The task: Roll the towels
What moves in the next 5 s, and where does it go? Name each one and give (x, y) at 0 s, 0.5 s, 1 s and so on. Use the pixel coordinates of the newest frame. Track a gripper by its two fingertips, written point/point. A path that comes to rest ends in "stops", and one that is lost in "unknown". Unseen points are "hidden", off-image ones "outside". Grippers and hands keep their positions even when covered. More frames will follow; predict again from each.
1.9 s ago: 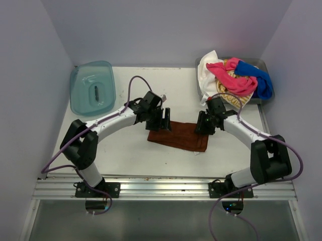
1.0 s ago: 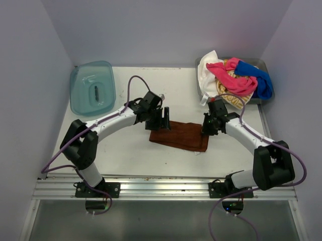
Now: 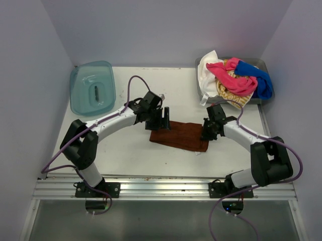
robot's right gripper: (201, 138)/(201, 138) (200, 138)/(203, 139) (201, 139)/(202, 140) (201, 139)/(203, 139) (202, 139)/(202, 139) (201, 138)/(204, 139) (201, 138)/(201, 139) (201, 137)/(201, 137) (204, 130)/(204, 130) (207, 142)/(208, 143) (204, 132)/(211, 134)

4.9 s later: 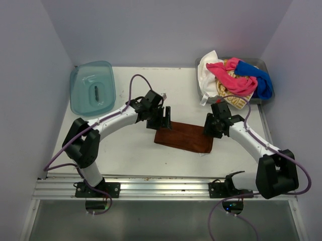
brown towel: (184, 137) (184, 137) (186, 137) (191, 136) (192, 136) (183, 139) (172, 141) (169, 141) (164, 137) (165, 132) (166, 131)
robot's left gripper: (159, 129)/(171, 129) (160, 129)/(171, 129) (160, 129)/(171, 129) (160, 131)/(172, 131) (171, 126)/(182, 126) (164, 135)/(174, 135) (148, 145)/(160, 146) (168, 132)/(177, 132) (164, 129)/(172, 127) (156, 118)/(167, 117) (161, 141)/(169, 140)
robot's right gripper: (204, 133)/(211, 135) (206, 133)/(207, 133) (210, 129)/(210, 129) (216, 128)/(217, 128) (217, 135)/(223, 138) (208, 136)/(210, 137) (178, 110)/(186, 111) (192, 132)/(195, 132) (184, 130)/(185, 130) (173, 109)/(178, 110) (178, 139)/(179, 139)

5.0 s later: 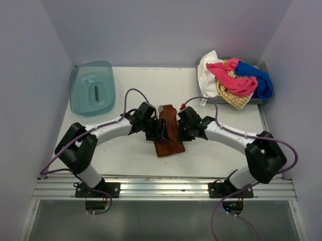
brown towel: (166, 131) (166, 131) (165, 131) (165, 131) (164, 131) (164, 129) (164, 127) (163, 124) stops
robot's left gripper: (161, 141)/(169, 140) (157, 146)/(166, 145) (153, 154)/(160, 154) (153, 154)/(157, 154) (150, 155)/(156, 155) (153, 156)/(153, 156) (156, 146)/(156, 146) (154, 135)/(154, 135) (153, 132)/(153, 132) (147, 127)/(152, 126) (157, 129)/(157, 129)
robot's right gripper: (178, 139)/(179, 139) (179, 147)/(179, 147) (174, 148)/(174, 148) (173, 144)/(177, 144) (175, 153)/(181, 153) (177, 153)/(178, 153) (178, 144)/(178, 144) (174, 131)/(174, 131) (176, 130)/(176, 130) (175, 125)/(180, 125) (173, 128)/(174, 128)

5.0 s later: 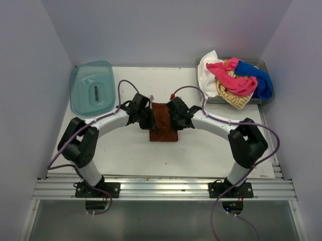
brown towel: (164, 123) (164, 122) (166, 126) (168, 131) (168, 131) (168, 131) (167, 133) (166, 134) stops
robot's left gripper: (157, 129)/(157, 129) (158, 132)/(158, 132) (157, 133)/(157, 133) (156, 124)/(159, 124) (147, 119)/(152, 119) (129, 118)/(135, 117) (130, 132)/(140, 127) (142, 137)/(151, 133) (149, 136)/(149, 136) stops
robot's right gripper: (173, 128)/(173, 128) (170, 128)/(170, 128) (170, 136)/(170, 136) (167, 140)/(171, 139) (155, 143)/(164, 139) (153, 144)/(160, 139) (157, 141)/(157, 141) (153, 145)/(153, 145) (150, 146)/(159, 141) (148, 146)/(155, 140) (149, 143)/(150, 142)

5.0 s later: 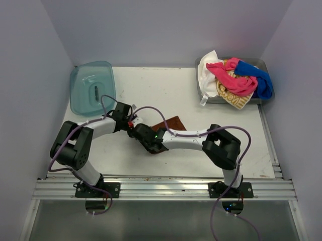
brown towel: (166, 135) (166, 135) (166, 137) (169, 138) (170, 139) (171, 140) stops
robot's left gripper: (147, 136)/(147, 136) (144, 133)/(150, 130) (144, 130)/(148, 128) (151, 133)/(153, 132) (155, 131)/(157, 130) (160, 133)/(161, 132) (162, 134)/(163, 134) (162, 134)/(163, 134) (162, 134)/(163, 134) (161, 135)/(162, 134) (157, 132)/(160, 131)
robot's right gripper: (149, 143)/(149, 142) (149, 141)/(149, 141) (153, 140)/(153, 140) (156, 139)/(156, 140) (156, 140)/(157, 140) (158, 141)/(158, 141) (161, 140)/(168, 141) (157, 147)/(166, 143) (163, 145)/(163, 145) (165, 148)/(165, 148) (163, 149)/(163, 149)

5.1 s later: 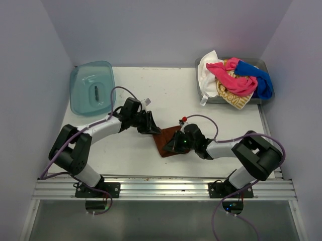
brown towel: (172, 141) (173, 141) (175, 141) (175, 141) (176, 141) (175, 140) (169, 137) (160, 138) (150, 146) (154, 146) (156, 147)
robot's left gripper: (157, 133)/(159, 132) (161, 136)/(163, 135) (162, 136)/(163, 135) (162, 136)/(163, 135) (161, 136)/(163, 135) (161, 135)/(163, 135) (149, 123)/(151, 122) (126, 115)/(129, 113) (124, 117)/(127, 116) (133, 128)/(136, 126) (144, 136)/(146, 135)
robot's right gripper: (163, 149)/(164, 149) (165, 148)/(165, 148) (167, 143)/(172, 142) (159, 147)/(163, 144) (161, 146)/(167, 142) (164, 146)/(168, 144) (165, 144)/(167, 143) (149, 144)/(150, 143) (145, 153)/(146, 153) (151, 152)/(152, 152) (153, 152)/(153, 152)

